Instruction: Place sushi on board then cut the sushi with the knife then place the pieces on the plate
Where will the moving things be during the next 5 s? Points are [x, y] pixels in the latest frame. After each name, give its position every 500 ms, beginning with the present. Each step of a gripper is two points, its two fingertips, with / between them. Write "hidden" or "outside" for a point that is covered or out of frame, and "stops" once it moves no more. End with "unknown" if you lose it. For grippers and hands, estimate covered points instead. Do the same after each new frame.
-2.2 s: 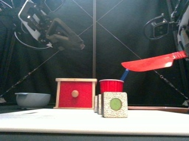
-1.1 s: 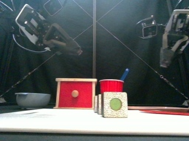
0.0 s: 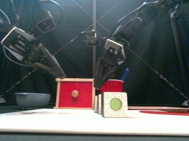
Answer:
toy sushi piece with red dot: [102, 104] [102, 104] [102, 104] [102, 104] hidden [122, 80] [135, 81] [139, 89] [141, 94] [142, 100] [143, 104]
robot's left gripper: [67, 76]/[62, 73] [65, 78]/[60, 75] [65, 78]/[60, 76] [64, 79]/[59, 77] [64, 79]/[59, 77] [65, 80]/[60, 77] stops
robot's right gripper: [94, 83]/[96, 86] [93, 89]/[96, 91] [94, 91]/[97, 94] [96, 98]/[99, 99] [98, 94]/[100, 95] [118, 76]/[119, 78] [132, 80]/[133, 81] [135, 88]/[138, 90] [138, 93]/[142, 95] [136, 93]/[141, 96] [137, 82]/[141, 86]

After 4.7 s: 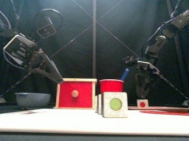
toy sushi piece with green dot: [103, 104] [103, 104] [103, 104] [104, 104] [104, 104] [107, 101] [133, 82] [151, 88] [156, 100] [157, 105] [157, 105]
robot's right gripper: [136, 93]/[142, 96] [136, 72]/[137, 79] [113, 77]/[113, 84] [97, 81]/[100, 86] [98, 95]/[100, 98] [101, 99]/[102, 100] [126, 73]/[127, 77] [150, 87]/[151, 89] [151, 100]/[154, 101] [139, 80]/[140, 85] [120, 73]/[118, 81]

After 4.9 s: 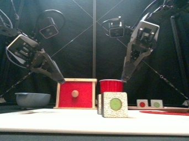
toy sushi piece with red dot: [107, 104] [107, 104] [107, 104] [113, 99] [132, 86] [154, 84] [166, 93] [166, 101] [165, 105] stops
robot's right gripper: [123, 71]/[122, 79] [102, 80]/[102, 87] [100, 89]/[100, 94] [102, 98]/[102, 100] [126, 77]/[125, 81] [149, 80]/[150, 83] [161, 93]/[164, 94] [157, 92]/[163, 94] [140, 67]/[139, 77] [124, 71]/[120, 84] [108, 84]/[106, 95]

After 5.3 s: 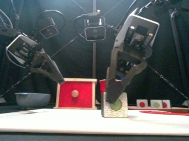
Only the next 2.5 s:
toy sushi piece with green dot: [115, 105] [123, 101] [146, 75] [160, 81] [163, 87] hidden
robot's right gripper: [108, 91]/[106, 98] [116, 88]/[114, 92] [145, 68]/[143, 73] [153, 75]/[156, 77] [157, 90]/[161, 91] [155, 95]/[161, 95]

